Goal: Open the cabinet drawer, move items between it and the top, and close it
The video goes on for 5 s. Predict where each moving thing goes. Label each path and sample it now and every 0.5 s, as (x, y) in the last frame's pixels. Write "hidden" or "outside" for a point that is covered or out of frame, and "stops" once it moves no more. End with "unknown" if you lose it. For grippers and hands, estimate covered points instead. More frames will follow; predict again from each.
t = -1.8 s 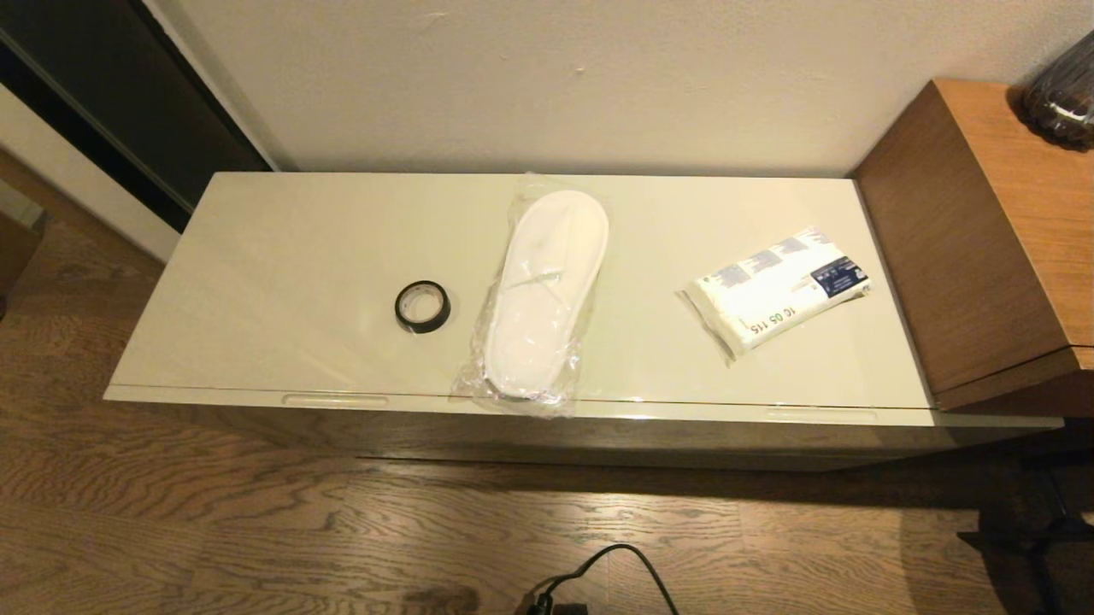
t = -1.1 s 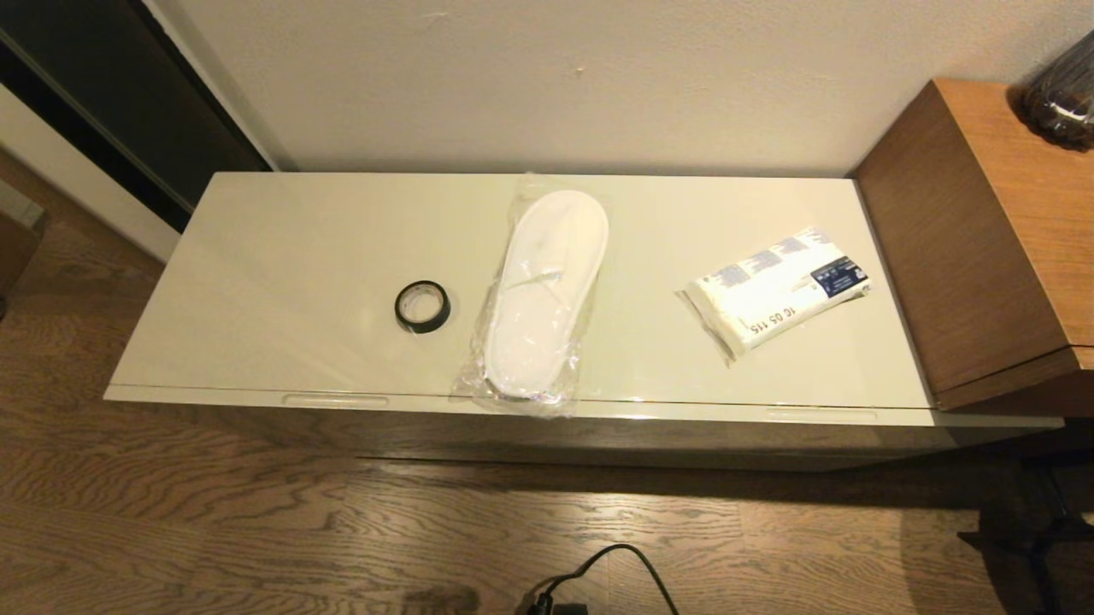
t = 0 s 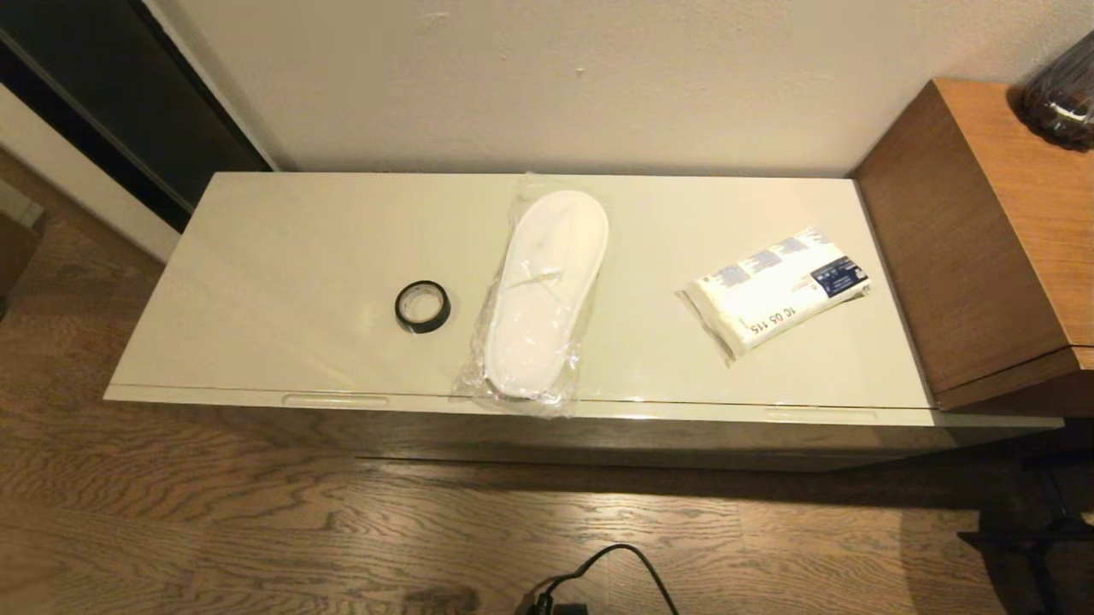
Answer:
glossy cream cabinet drawer: (578, 432) (578, 432) (578, 432) (578, 432) (578, 432) (578, 432) (578, 438) (577, 463) (575, 495) (574, 516) (574, 516)
robot's left gripper: outside (155, 397) (299, 355) (316, 393) (323, 406) (326, 404) (326, 438) (278, 569) (216, 600) (152, 594) (134, 564)

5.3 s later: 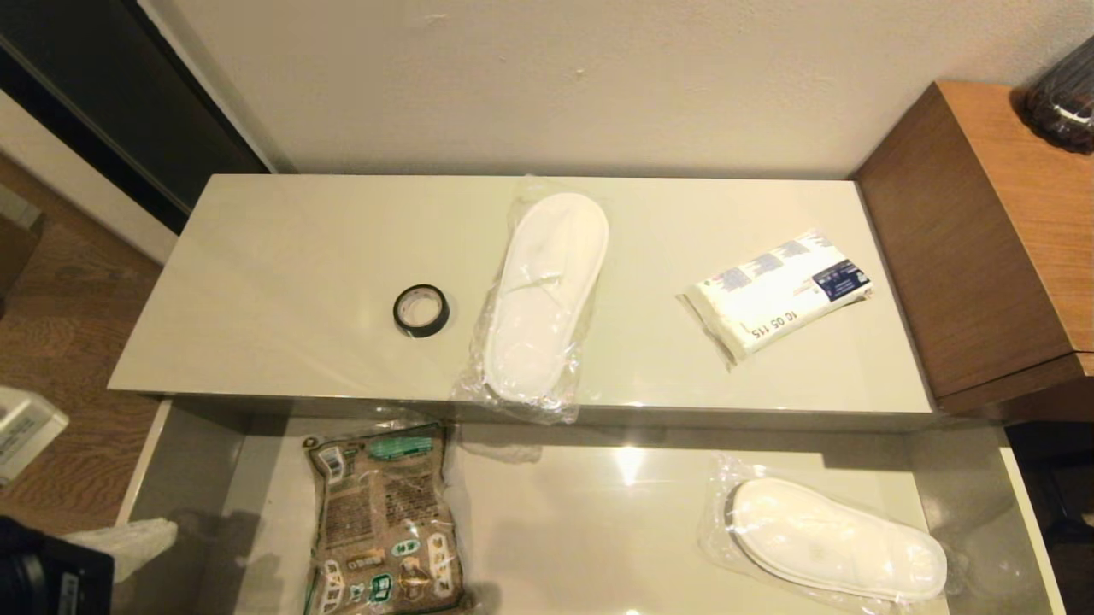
black tape roll: (422, 307) (422, 307) (422, 307) (425, 309) (426, 309) (426, 309) (418, 325) (390, 384) (361, 442) (350, 484) (371, 494)
robot's left gripper: (137, 545) (247, 413) (389, 332) (426, 328) (426, 325) (426, 304) (426, 314) (420, 316) (361, 397) (325, 518) (365, 508)

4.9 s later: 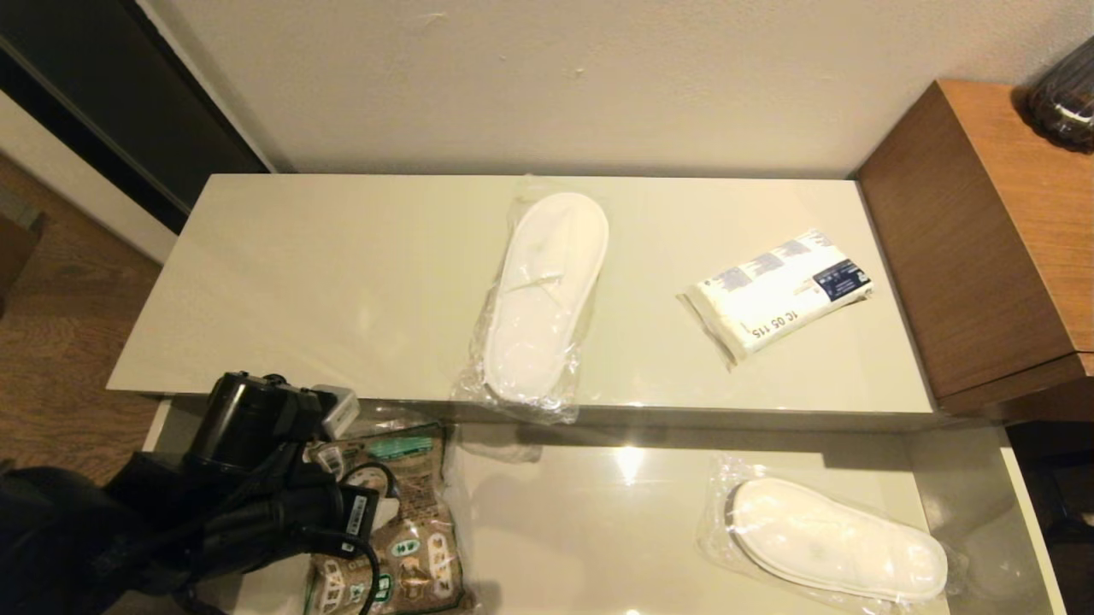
black tape roll: (369, 490) (375, 503) (381, 516) stops
robot's left gripper: (358, 505) (371, 514) (376, 505) (368, 518) (341, 506) (317, 417) (360, 357) (465, 333) (490, 336) (498, 320) (517, 348)

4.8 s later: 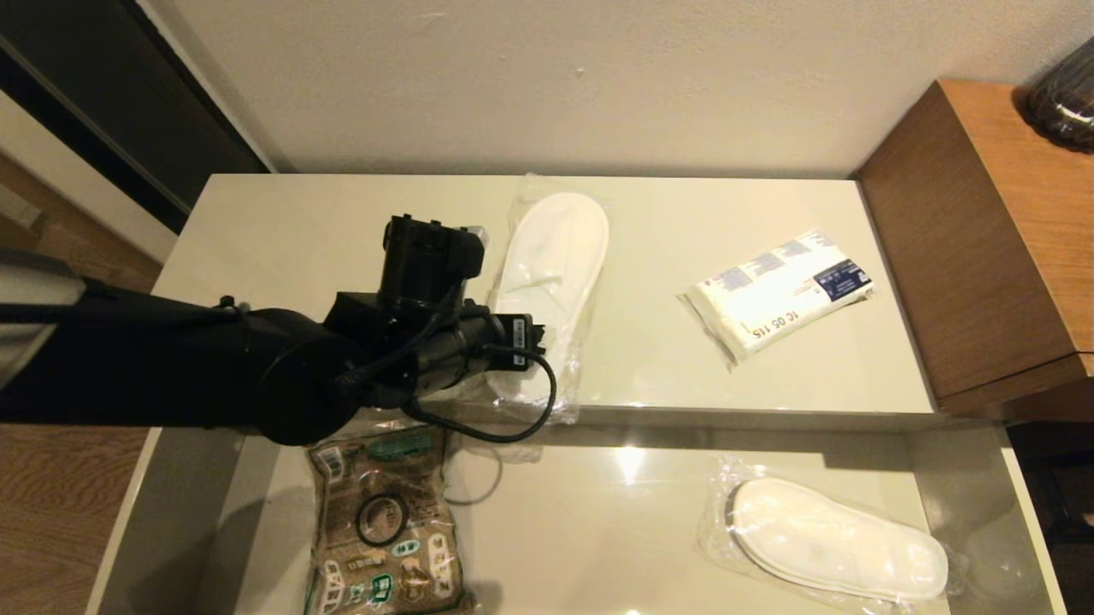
white slipper in plastic wrap: (545, 297) (548, 290) (550, 283) (543, 337) (534, 400) (540, 459) (552, 515) (551, 534) (543, 527) stops
robot's left gripper: (511, 330) (518, 360) (514, 337) (468, 354) (455, 437) (445, 555) (487, 601) (503, 567) (505, 559) (512, 543) (449, 473)

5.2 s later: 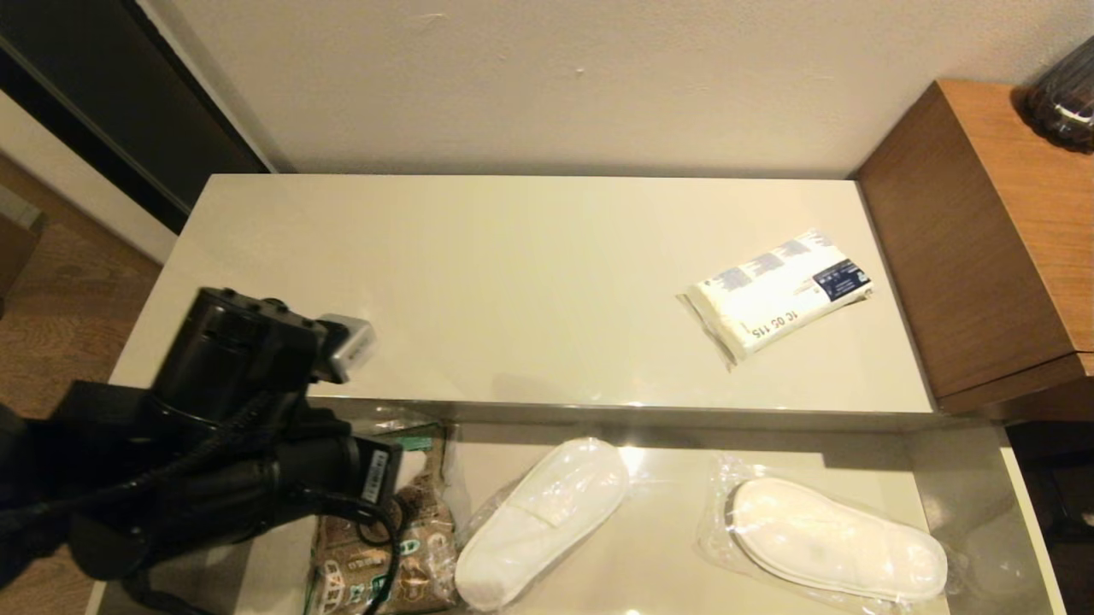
robot's left gripper: (382, 457) (39, 505) outside outside outside outside outside outside outside stops

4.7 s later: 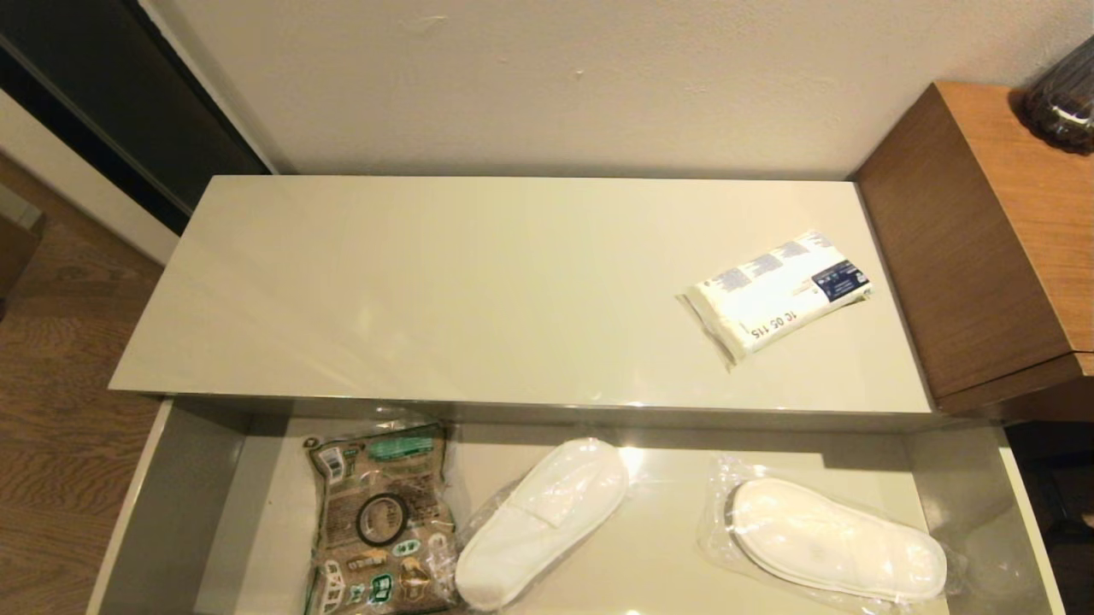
robot's right gripper: outside outside outside outside outside (909, 185) (797, 249) (835, 264) (848, 254) (830, 258) (802, 275)

